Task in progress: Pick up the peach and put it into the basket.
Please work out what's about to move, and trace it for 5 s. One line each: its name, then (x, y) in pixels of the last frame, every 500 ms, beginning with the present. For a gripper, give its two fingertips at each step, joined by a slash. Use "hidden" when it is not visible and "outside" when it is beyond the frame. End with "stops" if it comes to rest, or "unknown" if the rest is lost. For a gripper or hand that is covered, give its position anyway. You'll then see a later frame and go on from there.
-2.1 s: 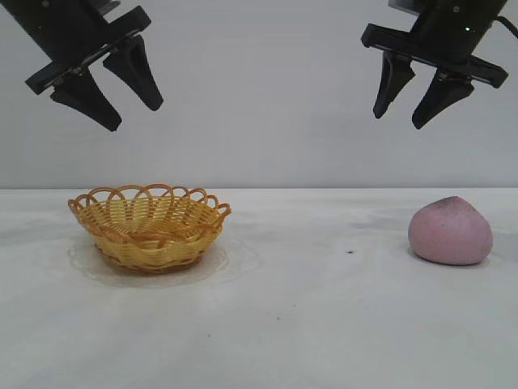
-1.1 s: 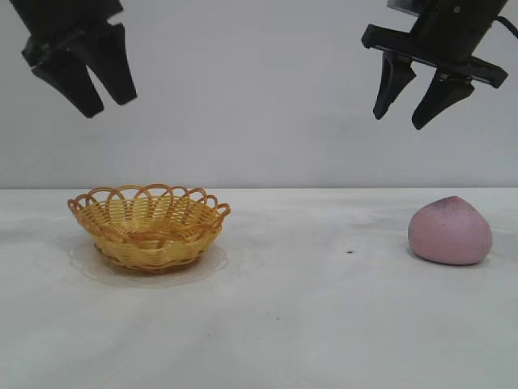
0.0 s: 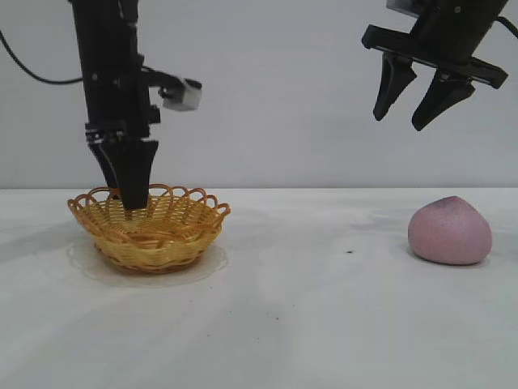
yellow wicker basket: (150, 228) (159, 221) (229, 158) (267, 186) (273, 219) (273, 225) stops
robot's left gripper: (132, 208)/(140, 214) (137, 213)/(140, 214) (173, 146)/(173, 146) (205, 180)/(205, 180) (202, 219)/(202, 219) (187, 233)/(216, 221) (138, 178)/(179, 169) (4, 133)/(25, 138) outside outside outside

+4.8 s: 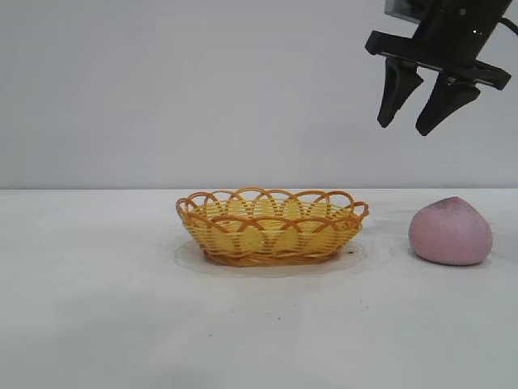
pink peach: (450, 232) (450, 232) (450, 232) (450, 232) (450, 232) (450, 232) (450, 232) (451, 213) (451, 184) (445, 142) (386, 160)
robot's right gripper: (384, 130)/(412, 137) (385, 131)/(413, 137) (385, 132)/(413, 139) (391, 126)/(419, 131) (445, 102)/(464, 104) (425, 133)/(446, 135) (425, 194)/(447, 195) (442, 230)/(452, 230) (452, 214)/(452, 214) (439, 124)/(439, 124) (318, 112)/(318, 112)

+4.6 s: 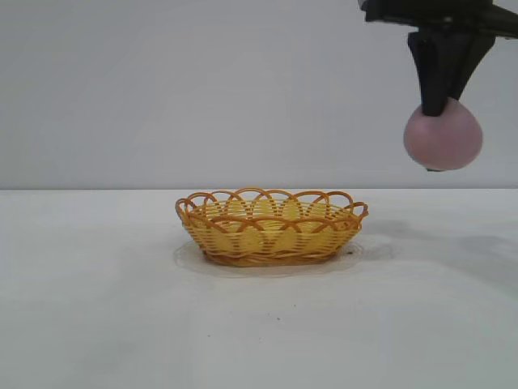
pink peach: (443, 135) (378, 164) (313, 193) (270, 215) stops
robot's right gripper: (432, 118)/(432, 118) (303, 110)/(303, 110) (274, 170)/(274, 170) (263, 194)/(285, 195) (259, 126)/(288, 128) (389, 113)/(416, 112) (482, 109)/(513, 109) outside outside stops

